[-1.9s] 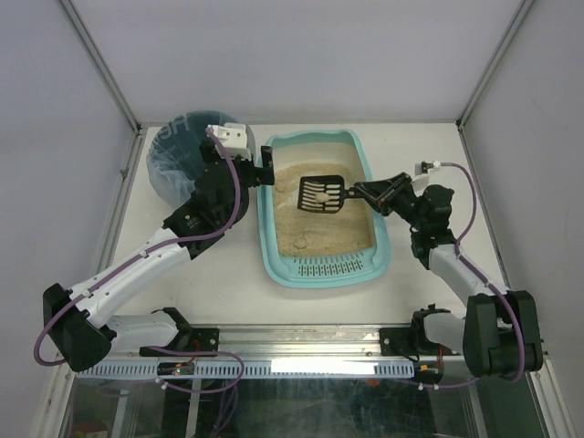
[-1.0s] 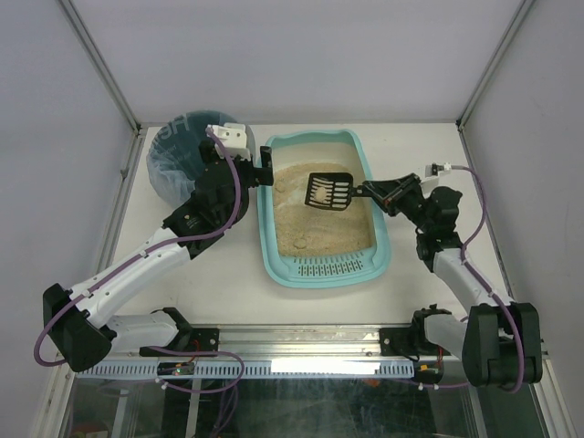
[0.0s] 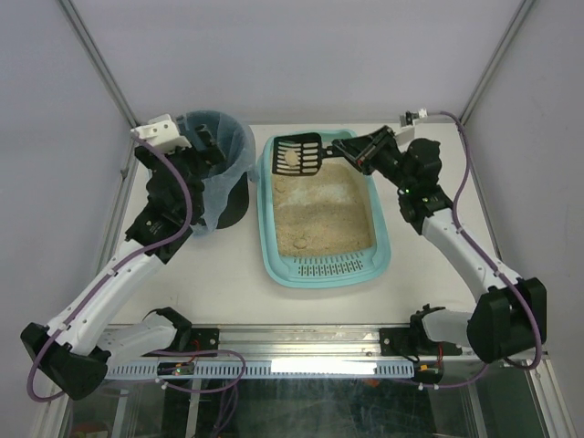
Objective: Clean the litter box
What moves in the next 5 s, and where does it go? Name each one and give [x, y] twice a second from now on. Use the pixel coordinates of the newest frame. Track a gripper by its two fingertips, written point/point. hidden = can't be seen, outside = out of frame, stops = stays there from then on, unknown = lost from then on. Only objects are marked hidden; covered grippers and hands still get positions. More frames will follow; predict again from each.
black slotted litter scoop: [308, 153] [256, 126] [229, 119] [227, 120] [255, 114] [348, 139] [330, 173] [320, 162] [305, 166] [297, 171] [295, 180]
beige litter clump: [291, 158] [240, 138] [214, 141] hidden hidden hidden hidden hidden hidden hidden hidden
robot's left gripper: [170, 145]/[209, 132] [147, 150]/[184, 131] [144, 150]/[180, 131] [145, 151]/[181, 132] [154, 145]/[192, 132] [247, 175]/[279, 179] [256, 223]/[281, 224] [255, 222]/[277, 223] [261, 221]/[274, 222] stops
robot's right gripper: [334, 142]/[335, 143] [273, 105]/[274, 106] [239, 106]/[240, 105] [233, 106]/[234, 105] [266, 96]/[268, 94] [360, 130]/[362, 130] [335, 157]/[337, 157] [327, 144]/[329, 144] [313, 147]/[314, 147] [302, 160]/[304, 160] [301, 170]/[303, 171]

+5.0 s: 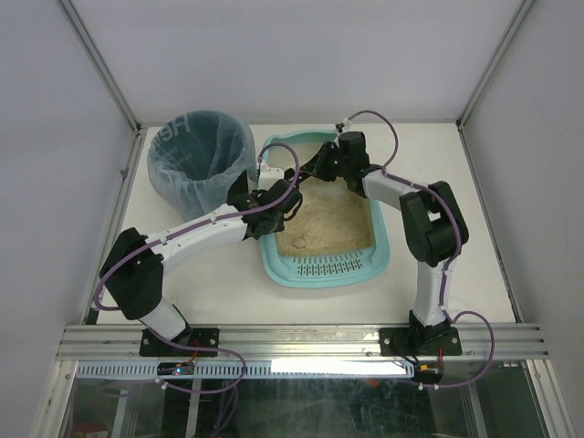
black slotted litter scoop: [295, 180] [297, 186] [314, 179] [337, 192] [348, 197] [349, 200] [345, 195] [340, 190] stops
beige litter clump: hidden hidden hidden [315, 191] [328, 196] [336, 202] [331, 198] [327, 194] stops
beige litter clump: hidden hidden hidden [312, 201] [327, 205] [333, 209] [329, 205] [324, 201] [322, 200] [322, 201] [327, 201]
robot's left gripper: [264, 221]/[273, 221] [264, 220]/[273, 221] [264, 220]/[272, 220] [253, 197]/[282, 198] [249, 186]/[281, 191] [236, 168]/[270, 174] [210, 169]/[247, 170] [183, 170]/[221, 165] [171, 173]/[208, 163] stops
robot's right gripper: [301, 169]/[303, 170] [309, 176]/[310, 177] [330, 164]/[331, 165] [357, 182]/[358, 183] [372, 189]/[372, 190] [370, 193]/[370, 194] [366, 190]/[366, 191] [363, 182]/[364, 183] [363, 180]/[364, 181] [367, 185]/[367, 186] [365, 185]/[365, 186]

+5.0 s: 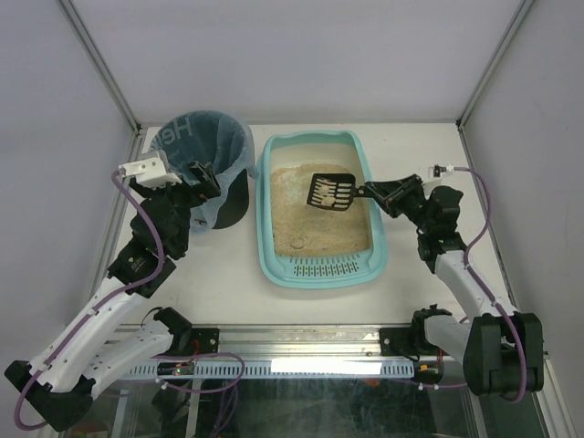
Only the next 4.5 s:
black slotted litter scoop: [341, 192] [309, 147] [242, 113] [218, 125] [224, 119] [296, 123] [326, 193] [330, 228] [335, 237] [338, 239]
beige litter clump: [324, 190] [294, 149] [226, 119] hidden hidden hidden hidden hidden hidden hidden
beige litter clump: [328, 201] [296, 161] [233, 129] [206, 155] hidden hidden hidden hidden hidden hidden
robot's left gripper: [172, 173]/[209, 163] [152, 176]/[188, 161] [136, 182]/[170, 162] [134, 182]/[168, 161] [135, 182]/[169, 161] [141, 180]/[176, 160] [149, 178]/[184, 161] [151, 177]/[186, 161] [152, 177]/[187, 161] [166, 181]/[202, 170]
robot's right gripper: [365, 184]/[365, 185] [337, 137]/[337, 138] [263, 96]/[264, 96] [226, 110]/[228, 109] [232, 109]/[233, 107] [313, 115]/[315, 114] [338, 191]/[340, 191] [342, 216]/[345, 217] [362, 226]/[373, 229] [387, 226]/[406, 230]

